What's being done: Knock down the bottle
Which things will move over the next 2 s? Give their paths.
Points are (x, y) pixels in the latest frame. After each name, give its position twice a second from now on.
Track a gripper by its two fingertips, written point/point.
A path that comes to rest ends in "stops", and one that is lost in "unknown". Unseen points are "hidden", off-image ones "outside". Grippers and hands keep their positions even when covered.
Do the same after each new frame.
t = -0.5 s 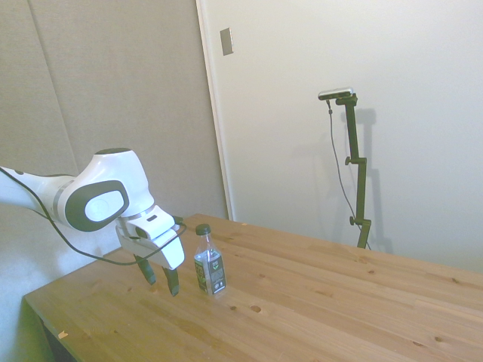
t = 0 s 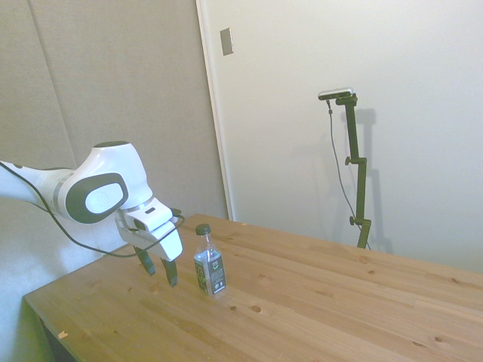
robot gripper: (152, 275)/(173, 286) (169, 253)/(180, 261) (183, 246)/(187, 250) (190, 243)/(192, 246) (202, 236)/(204, 237)

